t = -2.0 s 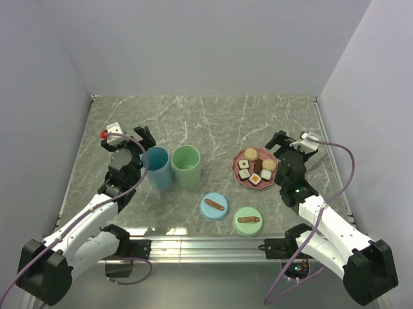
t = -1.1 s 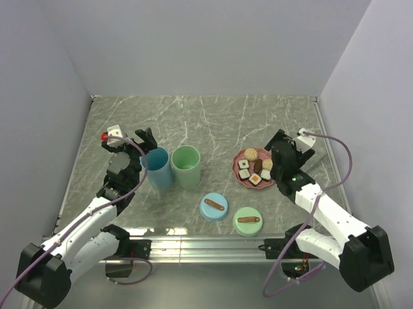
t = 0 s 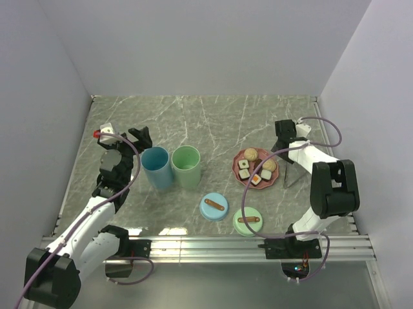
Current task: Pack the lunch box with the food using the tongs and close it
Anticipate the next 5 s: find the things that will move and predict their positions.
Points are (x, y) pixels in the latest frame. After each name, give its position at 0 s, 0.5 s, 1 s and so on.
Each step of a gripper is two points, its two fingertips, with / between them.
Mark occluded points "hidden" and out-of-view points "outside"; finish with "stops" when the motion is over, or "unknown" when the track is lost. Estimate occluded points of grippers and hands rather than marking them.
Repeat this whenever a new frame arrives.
metal tongs: (299, 169) (296, 167) (293, 155) (285, 135) (278, 122) (271, 116) stops
robot's right gripper: (281, 152)/(291, 159) (282, 156)/(288, 160) (283, 152)/(284, 153) (277, 127)/(278, 127) (269, 110)/(270, 111) (265, 108)/(267, 109) (252, 124)/(263, 126) (248, 113)/(264, 120) (258, 120)/(272, 131) (262, 119)/(275, 130) (259, 113)/(272, 123)

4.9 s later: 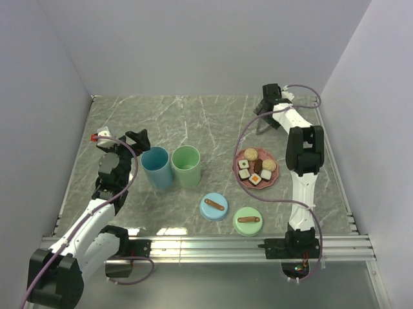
metal tongs: (271, 116) (271, 120) (272, 122) (272, 122) (272, 122) (272, 122) (272, 122) (272, 123) (271, 128) (270, 133) (267, 141)
robot's right gripper: (260, 116)/(273, 126) (259, 116)/(272, 125) (258, 118)/(272, 128) (261, 118)/(276, 128) (260, 124)/(276, 134) (264, 125)/(279, 135) (262, 122)/(277, 132) (266, 126)/(274, 131) (268, 133)/(273, 136) (265, 131)/(271, 134) (264, 142)/(271, 145)

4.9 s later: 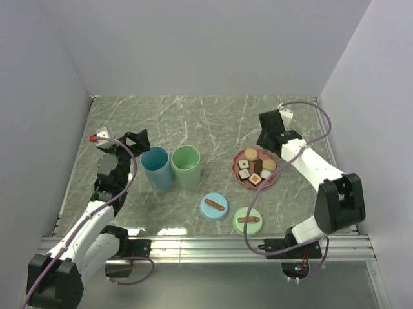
metal tongs: (268, 139) (263, 149) (259, 159) (258, 162) (258, 166) (259, 168) (259, 169) (255, 163) (250, 154) (246, 148) (244, 150)
round beige bun: (251, 154) (251, 154) (251, 154) (252, 154) (252, 153) (252, 153) (252, 153) (250, 150) (244, 144) (236, 139) (235, 139)
robot's right gripper: (263, 142)/(270, 144) (267, 152)/(274, 154) (259, 171)/(266, 172) (257, 176)/(265, 177) (256, 177)/(263, 179) (258, 177)/(266, 179) (256, 178)/(264, 180) (254, 179)/(260, 180) (249, 160)/(254, 161) (246, 160)/(250, 160) (243, 160)/(247, 160)

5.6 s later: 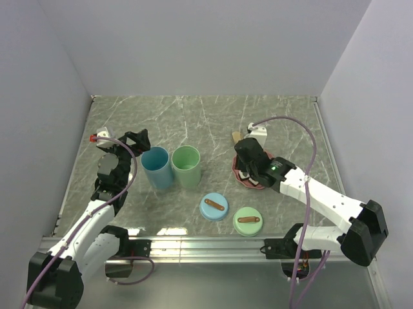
metal tongs: (243, 151) (242, 149) (241, 149) (240, 147) (228, 139) (212, 147) (204, 158) (215, 153) (245, 162) (262, 175) (269, 181)
round beige bun: (237, 138) (237, 137) (237, 136) (236, 134) (221, 126) (198, 136) (187, 153) (186, 166) stops
robot's right gripper: (239, 159)/(247, 160) (238, 154)/(250, 156) (237, 155)/(248, 157) (237, 155)/(244, 155) (237, 148)/(243, 148) (222, 164)/(227, 162) (215, 177)/(221, 174) (219, 175)/(227, 172) (252, 170)/(262, 172) (268, 188)/(277, 191) (268, 191)/(276, 194)

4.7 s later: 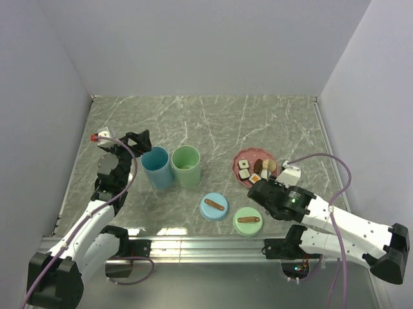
metal tongs: (267, 181) (270, 181) (268, 180) (267, 179) (264, 170) (255, 153) (209, 135) (179, 147) (174, 158) (180, 159) (194, 152)
round beige bun: (269, 165) (269, 165) (270, 164) (268, 164) (264, 156) (252, 137) (199, 121) (163, 138) (157, 150) (156, 159) (158, 165)
robot's left gripper: (127, 136)/(147, 130) (127, 136)/(146, 130) (126, 135)/(146, 130) (126, 136)/(145, 131) (126, 136)/(145, 131) (126, 137)/(145, 131) (119, 144)/(138, 136) (115, 147)/(134, 137) stops
robot's right gripper: (267, 194)/(276, 197) (268, 189)/(277, 193) (265, 187)/(274, 191) (265, 189)/(272, 191) (262, 186)/(268, 187) (255, 166)/(260, 167) (215, 151)/(220, 150) (192, 165)/(196, 162) (186, 176)/(190, 173) (185, 179)/(192, 174) (188, 177)/(196, 171)

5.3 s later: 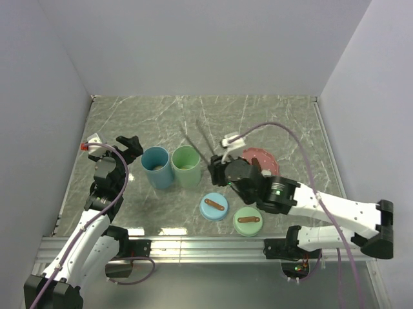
metal tongs: (203, 147) (233, 165) (245, 177) (245, 179) (244, 179) (243, 177) (242, 167) (227, 150) (205, 153) (200, 157) (201, 159)
sushi piece with green centre: hidden (243, 164) (243, 164) (243, 164) (243, 164) (243, 162) (241, 152) (224, 136) (196, 138) (190, 153) (191, 164)
robot's right gripper: (208, 166)/(219, 162) (237, 176)/(250, 176) (245, 190)/(257, 191) (245, 191)/(255, 192) (244, 191)/(252, 192) (244, 191)/(251, 191) (243, 180)/(250, 180) (231, 162)/(238, 162) (210, 168)/(216, 165) (207, 176)/(214, 172) (212, 174)/(221, 170)

